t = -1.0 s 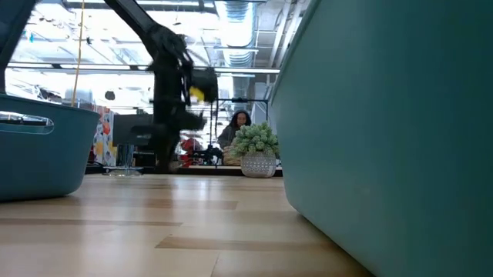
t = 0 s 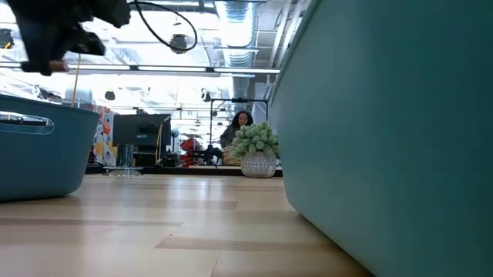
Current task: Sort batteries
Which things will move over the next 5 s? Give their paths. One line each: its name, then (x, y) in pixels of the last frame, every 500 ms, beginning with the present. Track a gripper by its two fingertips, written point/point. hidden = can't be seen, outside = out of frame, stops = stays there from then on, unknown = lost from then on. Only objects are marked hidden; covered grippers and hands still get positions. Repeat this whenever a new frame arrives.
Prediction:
robot's left gripper: (41, 69)/(37, 66) (45, 90)/(27, 85) (171, 65)/(170, 60) (231, 70)/(232, 63) (236, 89)/(237, 84) (237, 93)/(238, 88) (236, 94)/(238, 89) (235, 96)/(236, 91) (236, 84)/(237, 78) (213, 43)/(209, 31) outside
robot's right gripper: (333, 48)/(330, 55) (339, 52)/(335, 59) (390, 106)/(382, 110) outside outside outside outside outside outside outside outside

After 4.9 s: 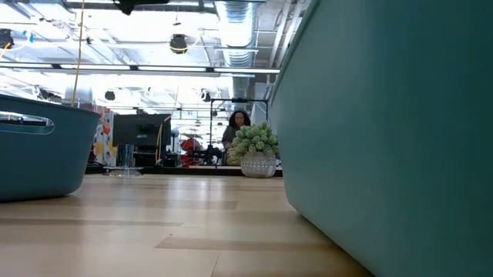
robot's left gripper: outside (151, 0)/outside (161, 14)/(161, 14) (151, 38)/(151, 38) (138, 58)/(138, 58) (125, 55)/(125, 55) (125, 67)/(125, 67) (125, 71)/(125, 71) (124, 92)/(124, 92) stops
robot's right gripper: outside outside outside outside (410, 29)/(410, 29) (409, 35)/(409, 35) (408, 43)/(408, 43) (402, 63)/(402, 63) stops

